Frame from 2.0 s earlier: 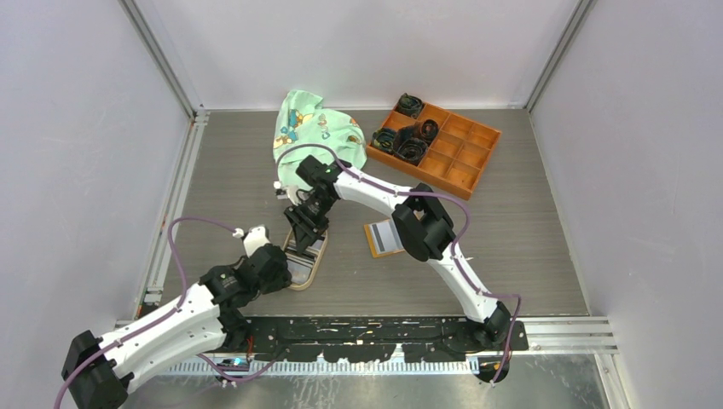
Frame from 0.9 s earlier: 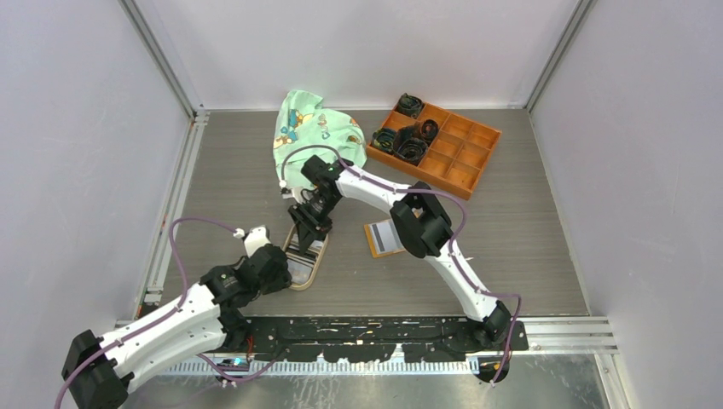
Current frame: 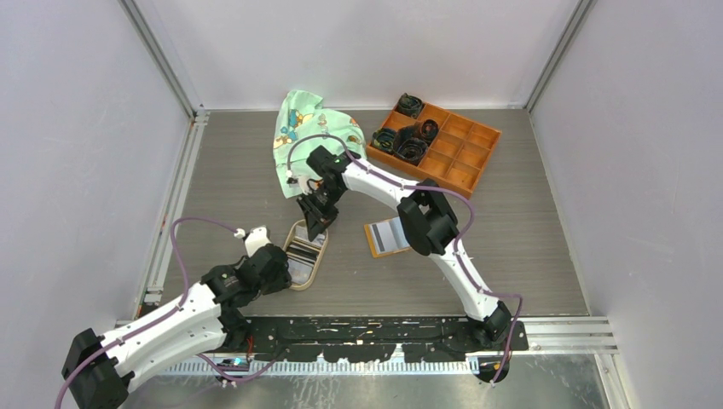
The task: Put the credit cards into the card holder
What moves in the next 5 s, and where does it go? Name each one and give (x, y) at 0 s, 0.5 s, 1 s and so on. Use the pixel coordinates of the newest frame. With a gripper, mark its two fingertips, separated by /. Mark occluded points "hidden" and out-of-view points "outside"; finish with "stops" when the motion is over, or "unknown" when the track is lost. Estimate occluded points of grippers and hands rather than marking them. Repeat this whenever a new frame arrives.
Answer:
white printed credit card: (311, 236) (321, 227) (335, 218) (348, 208) (353, 207) (355, 209) (365, 221) (382, 233) (385, 235) (388, 237) (391, 238)
robot's left gripper: (277, 279)/(290, 276) (276, 276)/(291, 271) (293, 254)/(313, 252) (341, 229)/(351, 235) (349, 206)/(351, 207) (350, 201)/(350, 201) (358, 214)/(358, 214) (379, 229)/(379, 229) (381, 230)/(382, 230) stops
robot's right gripper: (310, 240)/(313, 239) (313, 223)/(313, 223) (330, 217)/(330, 217) (355, 210)/(355, 210) (356, 209)/(356, 209) (358, 209)/(358, 208) (403, 211)/(407, 196) (430, 252)/(427, 227) (425, 250)/(421, 227) (424, 250)/(422, 233) (425, 250)/(422, 234)

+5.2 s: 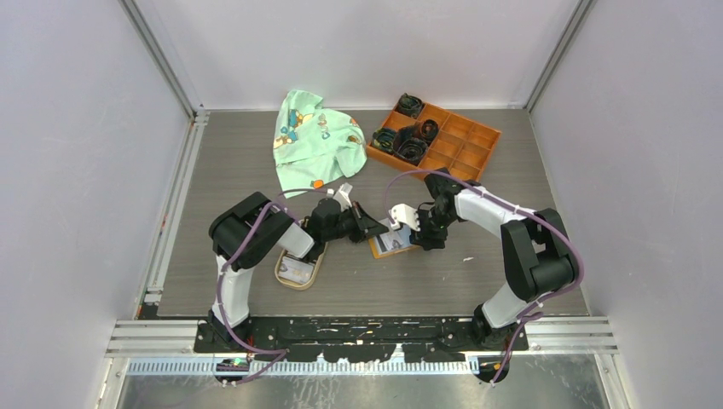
white printed credit card: (392, 238) (393, 238) (394, 238) (394, 238) (395, 238) (396, 238) (398, 238) (402, 236) stops
robot's right gripper: (425, 249)/(423, 234) (425, 249)/(422, 235) (424, 248)/(422, 235) (424, 248)/(422, 235) (424, 247)/(422, 235) (424, 247)/(422, 235) (422, 244)/(421, 227) (381, 244)/(381, 244) (384, 242)/(384, 242) (387, 240)/(387, 240) (396, 234)/(396, 234)

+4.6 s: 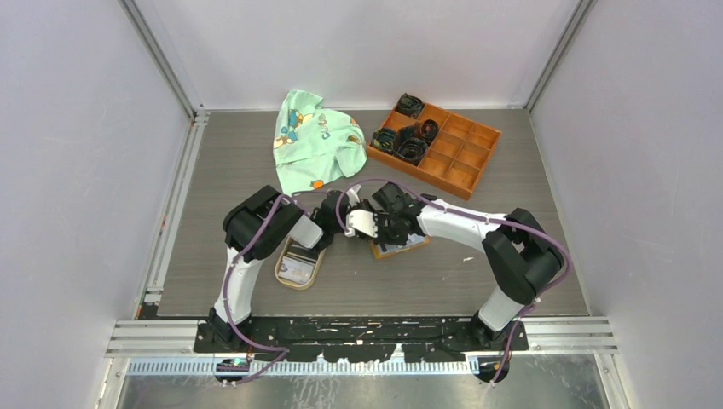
robot's left gripper: (395, 230)/(397, 228) (395, 230)/(397, 227) (391, 229)/(394, 226) (371, 209)/(376, 209) (326, 225)/(347, 230) (346, 233)/(357, 234) (371, 236)/(377, 237) (387, 233)/(390, 233) stops
robot's right gripper: (390, 239)/(390, 239) (398, 233)/(398, 233) (407, 226)/(408, 224) (401, 217)/(405, 213) (403, 228)/(408, 227) (409, 230)/(415, 229) (410, 229)/(416, 228) (409, 229)/(415, 229) (410, 228)/(415, 228) stops

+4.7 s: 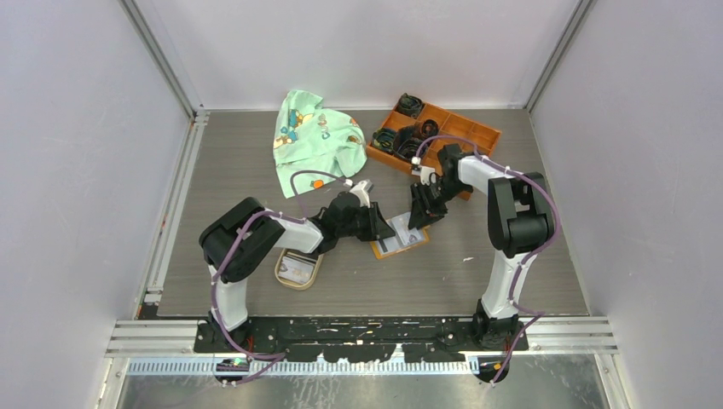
white printed credit card: (409, 230) (410, 230) (410, 230) (407, 230) (402, 229) (399, 230) (394, 231) hidden hidden hidden hidden
robot's left gripper: (391, 233)/(395, 233) (391, 233)/(395, 233) (393, 233)/(397, 233) (393, 233)/(398, 232) (390, 234)/(395, 233) (386, 236)/(393, 234) (384, 236)/(393, 234) (376, 238)/(389, 235) (375, 237)/(388, 235) (368, 239)/(377, 238) (332, 218)/(357, 224)
robot's right gripper: (410, 227)/(417, 227) (413, 226)/(420, 226) (411, 228)/(418, 228) (408, 226)/(412, 227) (404, 227)/(407, 229) (406, 229)/(407, 229) (397, 232)/(405, 231) (392, 235)/(401, 234) (390, 236)/(399, 233) (399, 232)/(407, 229) (403, 207)/(418, 193)

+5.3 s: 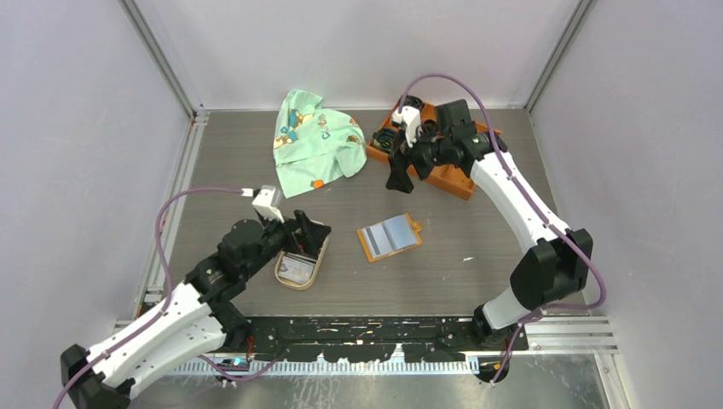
robot's left gripper: (303, 222)/(330, 226) (281, 251)/(296, 249) (275, 267)/(284, 263) (275, 272)/(283, 269) (276, 273)/(284, 270) (279, 273)/(287, 270) stops
robot's right gripper: (387, 187)/(403, 164) (326, 235)/(330, 222) (305, 261)/(309, 256) (304, 266)/(308, 261) (303, 269)/(307, 264) (300, 247)/(308, 233) (303, 254)/(310, 242) (301, 255)/(305, 250) (302, 263)/(308, 258) (301, 260)/(306, 257) (304, 253)/(309, 251)

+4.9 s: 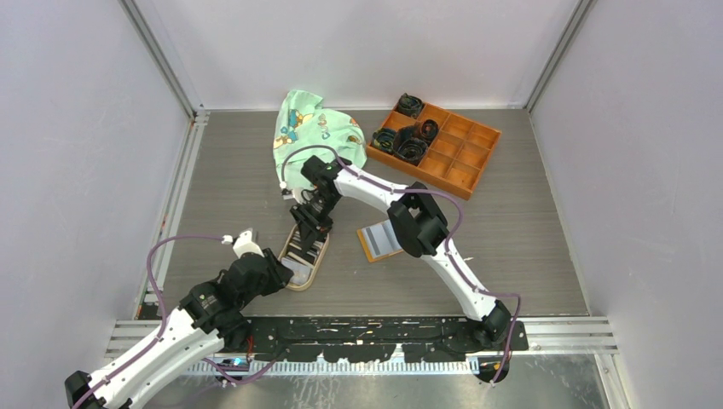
white credit card with black stripe: (310, 241) (310, 241) (311, 238) (312, 236) (314, 231) (314, 223) (325, 221) (332, 205) (330, 201) (334, 198) (356, 208)
robot's left gripper: (283, 275)/(291, 271) (284, 275)/(292, 271) (285, 274)/(293, 271) (285, 275)/(293, 271) (286, 275)/(294, 272) (288, 268)/(299, 265) (306, 250)/(318, 250) (324, 230)/(332, 231) (335, 217)/(339, 217) (341, 209)/(341, 209) (357, 221)/(358, 221)
robot's right gripper: (304, 253)/(309, 251) (302, 252)/(309, 250) (306, 246)/(313, 244) (311, 243)/(315, 242) (315, 236)/(316, 236) (318, 227)/(318, 227) (328, 224)/(328, 224) (333, 208)/(333, 208) (332, 206)/(332, 206) (335, 205)/(335, 205) (361, 199)/(363, 196)

